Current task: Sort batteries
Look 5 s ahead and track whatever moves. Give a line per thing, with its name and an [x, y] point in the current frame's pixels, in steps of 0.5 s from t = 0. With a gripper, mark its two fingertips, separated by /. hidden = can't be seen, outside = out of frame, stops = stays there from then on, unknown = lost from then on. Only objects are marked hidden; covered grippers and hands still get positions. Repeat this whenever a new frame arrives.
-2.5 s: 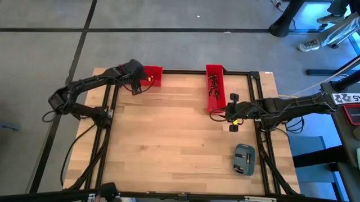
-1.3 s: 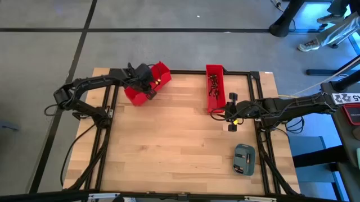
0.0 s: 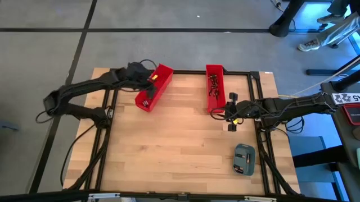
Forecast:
red bin with silver batteries: [154, 88] [154, 88] [157, 88] [166, 88] [170, 87] [171, 86] [171, 88] [171, 88] [175, 89] stops
red bin with black batteries: [215, 88] [215, 88] [215, 88] [215, 88] [210, 88] [205, 89] [205, 89] [201, 89] [194, 90] stops
robot's left gripper: [153, 83]/[158, 87] [131, 97]/[137, 100] [142, 98]/[146, 99] [154, 95]/[155, 95] [158, 92]/[158, 92] [159, 91]/[159, 91] [159, 91]/[162, 91] [149, 89]/[152, 89] [163, 93]/[164, 93] [166, 95]/[167, 95] [162, 93]/[163, 93]
robot's right gripper: [217, 115]/[217, 110] [214, 112]/[214, 106] [216, 108]/[217, 103] [228, 88]/[233, 84] [221, 88]/[224, 85] [213, 89]/[216, 85] [216, 93]/[219, 89] [210, 88]/[213, 84] [201, 91]/[203, 87] [200, 88]/[201, 84] [208, 84]/[210, 79]

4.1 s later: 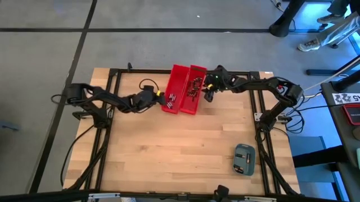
grey tray with batteries: [244, 159] [244, 159] [244, 159] [244, 159] [244, 159] [244, 159] [244, 159] [244, 159] [237, 157] [225, 135] [219, 126]
robot's left gripper: [165, 94]/[165, 94] [166, 94]/[166, 94] [161, 95]/[162, 95] [156, 109]/[157, 110] [155, 114]/[156, 115] stops
robot's right gripper: [201, 90]/[203, 86] [200, 88]/[201, 84] [213, 85]/[216, 80] [218, 123]/[216, 117] [223, 144]/[222, 138] [240, 160]/[242, 148] [241, 160]/[243, 150] [241, 149]/[241, 141] [234, 142]/[234, 142] [221, 124]/[221, 123] [213, 111]/[212, 110]

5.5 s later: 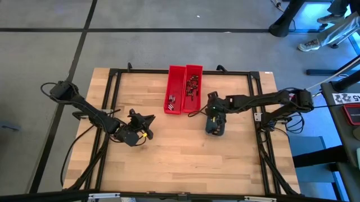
grey tray with batteries: [215, 122] [215, 121] [215, 121] [215, 121] [215, 121] [214, 121] [209, 118] [209, 118] [208, 112] [209, 98] [209, 88]
robot's left gripper: [155, 116]/[155, 116] [155, 116]/[155, 116] [155, 116]/[155, 116] [155, 116]/[156, 116] [155, 115]/[155, 116] [155, 115]/[156, 116] [155, 115]/[156, 116] [155, 115]/[156, 116] [156, 110]/[157, 111] [161, 107]/[162, 108] [164, 105]/[165, 105]
robot's right gripper: [210, 112]/[208, 106] [212, 106]/[211, 98] [214, 104]/[214, 96] [213, 119]/[214, 110] [220, 154]/[218, 148] [221, 137]/[221, 137] [218, 117]/[218, 117] [216, 135]/[216, 135] [210, 128]/[210, 128] [212, 111]/[212, 111] [211, 100]/[211, 100]

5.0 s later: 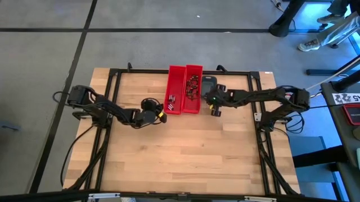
robot's left gripper: [164, 105]/[165, 105] [165, 102]/[165, 103] [164, 104]/[165, 105] [157, 100]/[157, 100] [155, 93]/[156, 94] [152, 88]/[153, 88] [144, 90]/[145, 90] [145, 86]/[145, 87] [147, 89]/[147, 90] [154, 99]/[154, 99] [154, 112]/[154, 112]
robot's right gripper: [211, 100]/[211, 100] [216, 100]/[216, 100] [227, 100]/[227, 100] [233, 89]/[233, 89] [231, 85]/[231, 85] [222, 86]/[222, 86] [217, 88]/[217, 88] [211, 89]/[211, 89] [211, 86]/[211, 86] [216, 95]/[216, 95] [216, 120]/[216, 120]

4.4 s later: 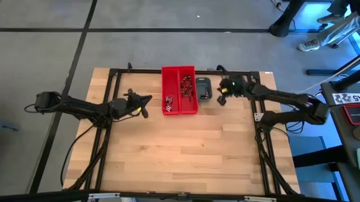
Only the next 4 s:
robot's left gripper: [152, 96]/[152, 96] [155, 110]/[155, 111] [147, 113]/[147, 113] [142, 111]/[142, 111] stops
robot's right gripper: [217, 88]/[217, 88] [215, 118]/[215, 118] [220, 124]/[220, 124] [223, 130]/[223, 130] [221, 129]/[221, 129] [219, 124]/[219, 124] [219, 121]/[219, 121] [221, 112]/[221, 112] [227, 111]/[227, 111]

